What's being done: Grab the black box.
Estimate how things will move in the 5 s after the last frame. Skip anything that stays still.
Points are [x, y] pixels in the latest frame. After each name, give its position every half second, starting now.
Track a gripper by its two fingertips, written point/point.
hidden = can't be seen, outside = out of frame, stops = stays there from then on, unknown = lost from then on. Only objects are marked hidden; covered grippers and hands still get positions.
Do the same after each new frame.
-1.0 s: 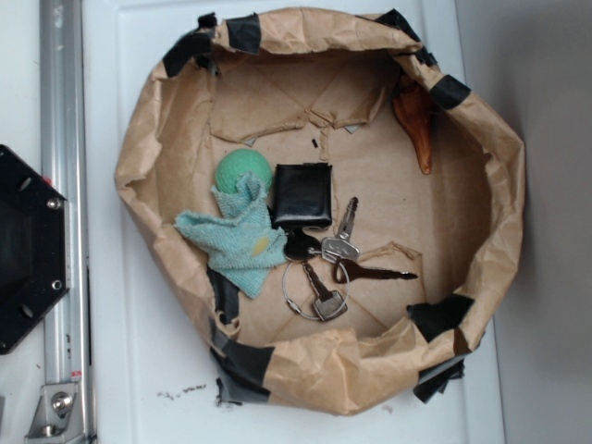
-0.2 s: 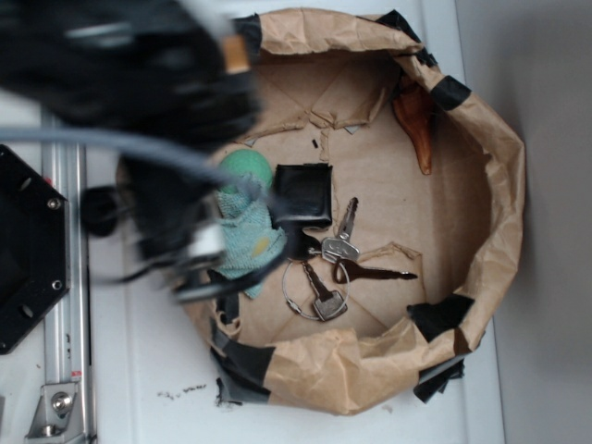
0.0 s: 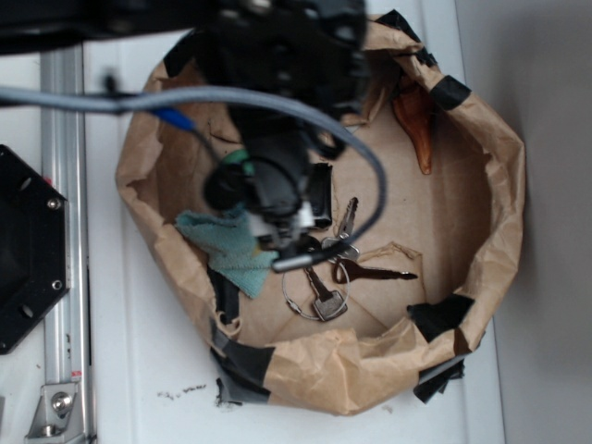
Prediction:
black box: [303, 195] [303, 195] [303, 195] [316, 192] stops
black robot gripper: [254, 148]/[310, 134] [272, 151]/[327, 140] [282, 171]/[338, 162] [301, 173]/[354, 177] [304, 171]/[356, 180] [311, 160]/[366, 165] [305, 139]/[368, 143] [259, 139]/[343, 149] [231, 139]/[328, 153] [255, 150]/[345, 158] [282, 180]/[356, 162]

